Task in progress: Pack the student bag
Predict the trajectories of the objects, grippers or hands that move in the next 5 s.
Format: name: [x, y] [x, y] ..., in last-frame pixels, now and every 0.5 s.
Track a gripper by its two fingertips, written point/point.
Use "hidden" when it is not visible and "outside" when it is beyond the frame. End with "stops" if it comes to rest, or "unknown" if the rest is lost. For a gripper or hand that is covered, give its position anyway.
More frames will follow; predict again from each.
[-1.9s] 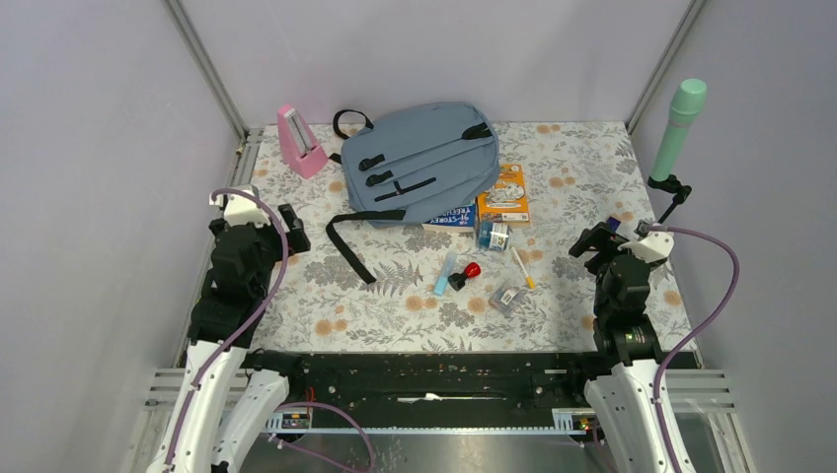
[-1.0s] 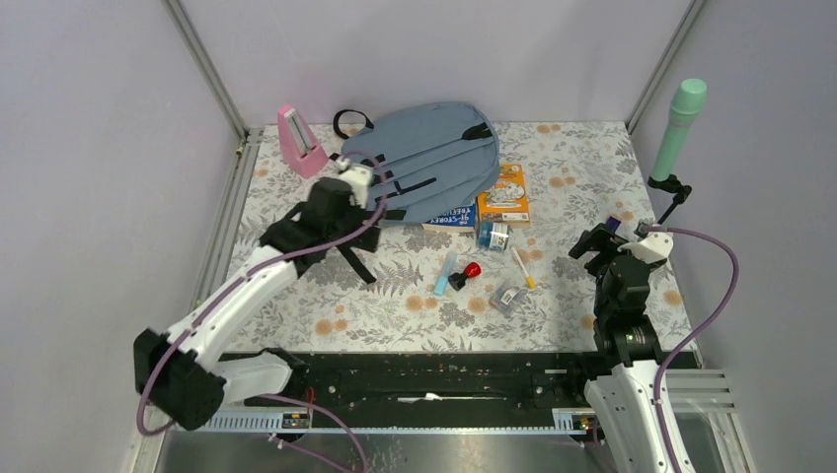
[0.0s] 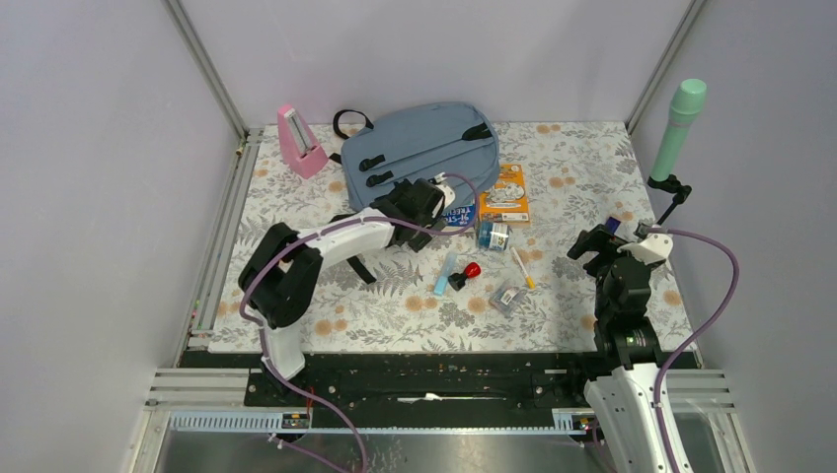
blue-grey backpack: [420, 162] [420, 159] [420, 158] [416, 159] [409, 167] [403, 182] [402, 192] stops
robot's left gripper: [387, 209]/[412, 235] [374, 199]/[396, 222] [370, 198]/[390, 220] [379, 207]/[379, 208] [369, 214]/[370, 214] [370, 250]/[370, 251] [382, 268]/[382, 269] [383, 271]/[384, 271] [384, 273]/[384, 273] [384, 272]/[386, 275] [382, 236]/[414, 263]
robot's right gripper: [583, 231]/[619, 249] [584, 232]/[620, 250] [585, 232]/[621, 250] [585, 232]/[621, 250] [557, 233]/[592, 242] [528, 225]/[556, 236] [487, 204]/[510, 219] [469, 189]/[492, 205] [462, 196]/[483, 213] [466, 198]/[468, 200] [458, 178]/[458, 178]

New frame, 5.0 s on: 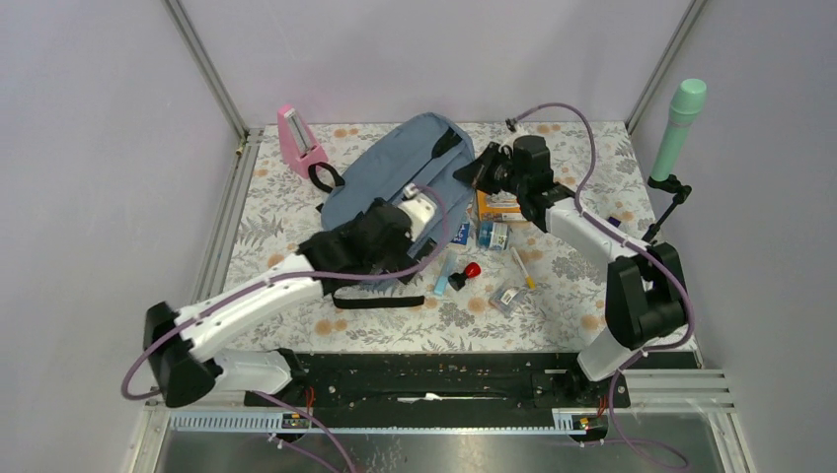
blue-grey backpack: [399, 193] [404, 168] [420, 102] [380, 146] [392, 199] [391, 225] [390, 242] [390, 242] [390, 242] [387, 241] [360, 231]
robot's left gripper: [380, 233]/[412, 259] [348, 189]/[387, 202] [329, 195]/[367, 200] [295, 187]/[336, 184] [274, 197]/[314, 188] [276, 201]/[319, 196] [282, 223]/[323, 220] [285, 230]/[325, 227] [291, 276]/[324, 257] [323, 283]/[333, 274] [286, 231]/[287, 231]
robot's right gripper: [456, 174]/[456, 174] [435, 138]/[435, 138] [447, 99]/[447, 99] [414, 173]/[414, 173] [404, 232]/[407, 227] [409, 283]/[432, 253] [434, 267]/[466, 260] [448, 259]/[481, 258] [457, 225]/[488, 225] stops

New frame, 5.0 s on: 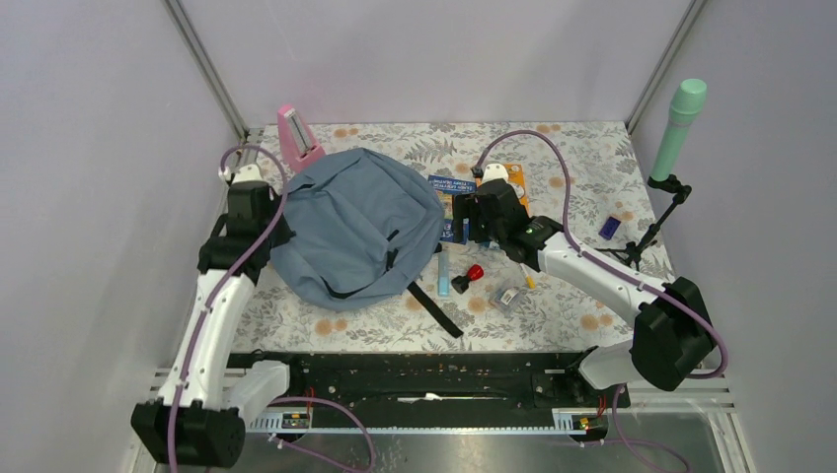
blue-grey backpack: [354, 229] [350, 235] [349, 235] [356, 225] [371, 238] [377, 248] [369, 254] [372, 254] stops
robot's left gripper: [281, 228]/[281, 228] [265, 236]/[266, 236] [266, 240]/[266, 240] [268, 208]/[268, 208] [310, 191]/[311, 191] [302, 174]/[340, 172] [307, 209]/[347, 205] [299, 249]/[338, 244] [315, 276]/[349, 265] [329, 285]/[359, 275] [339, 282]/[367, 276]
robot's right gripper: [453, 227]/[483, 223] [427, 207]/[451, 201] [419, 215]/[429, 213] [435, 220]/[435, 220] [446, 274]/[446, 274] [440, 277]/[469, 272] [415, 270]/[441, 249] [378, 285]/[392, 265] [378, 285]/[389, 268] [382, 286]/[391, 273] [390, 281]/[390, 281]

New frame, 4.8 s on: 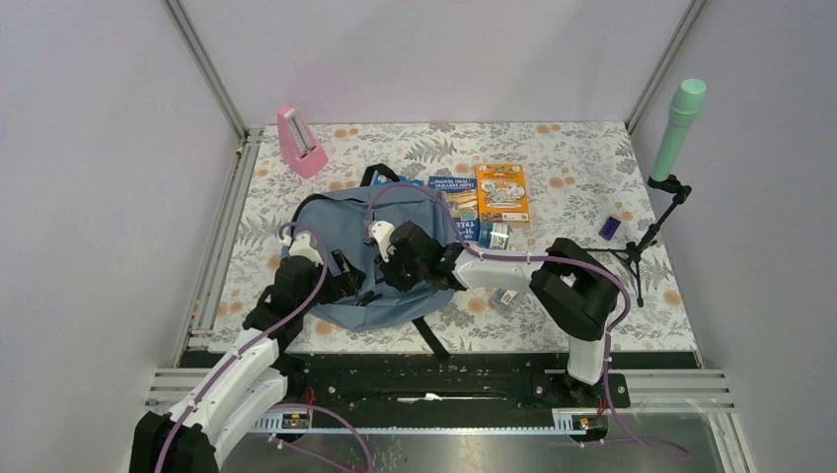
robot's left gripper: [335, 282]/[364, 274] [348, 281]/[377, 279] [360, 286]/[380, 287] [365, 288]/[382, 289] [371, 289]/[385, 291] [378, 290]/[383, 291] [379, 290]/[380, 291] stops
robot's right gripper: [387, 282]/[389, 279] [391, 280]/[391, 280] [388, 283]/[391, 280] [387, 283]/[387, 283] [387, 280]/[387, 280] [379, 279]/[384, 277] [380, 284]/[387, 280] [386, 278]/[386, 278] [384, 261]/[384, 261] [381, 248]/[381, 248] [379, 235]/[379, 235]

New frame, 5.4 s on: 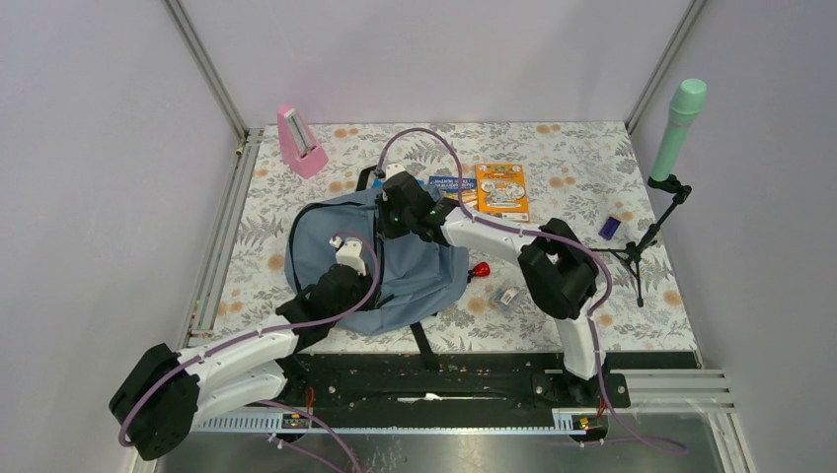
robot's left gripper: [377, 286]/[378, 286] [377, 287]/[378, 287] [377, 286]/[378, 286] [371, 280]/[382, 280] [360, 266]/[374, 265] [358, 268]/[372, 265] [362, 268]/[376, 266] [364, 268]/[380, 265] [364, 265]/[365, 264] stops
robot's right gripper: [380, 228]/[380, 228] [377, 216]/[377, 216] [376, 203]/[376, 203] [375, 205]/[375, 205] [376, 208]/[376, 208] [375, 208]/[375, 208] [375, 208]/[375, 208] [375, 208]/[375, 208] [377, 212]/[383, 210] [388, 234]/[411, 228] [371, 276]/[395, 268]

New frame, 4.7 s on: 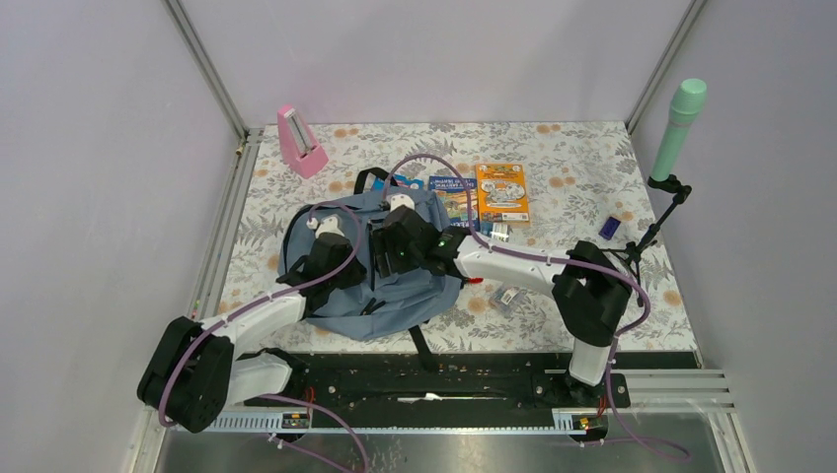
robot's left gripper: [363, 269]/[364, 269] [363, 272]/[364, 272] [363, 273]/[364, 273] [362, 272]/[362, 272] [356, 274]/[357, 274] [357, 274]/[358, 274] [356, 275]/[356, 275] [357, 274]/[357, 274] [356, 269]/[359, 268] [343, 267]/[355, 261] [342, 263]/[343, 263]
robot's right gripper: [378, 267]/[401, 259] [368, 281]/[392, 273] [371, 273]/[392, 267] [388, 269]/[388, 269] [394, 248]/[394, 248] [366, 271]/[385, 266] [366, 281]/[387, 274] [391, 269]/[391, 269] [389, 255]/[389, 255] [375, 259]/[375, 259] [377, 258]/[377, 258]

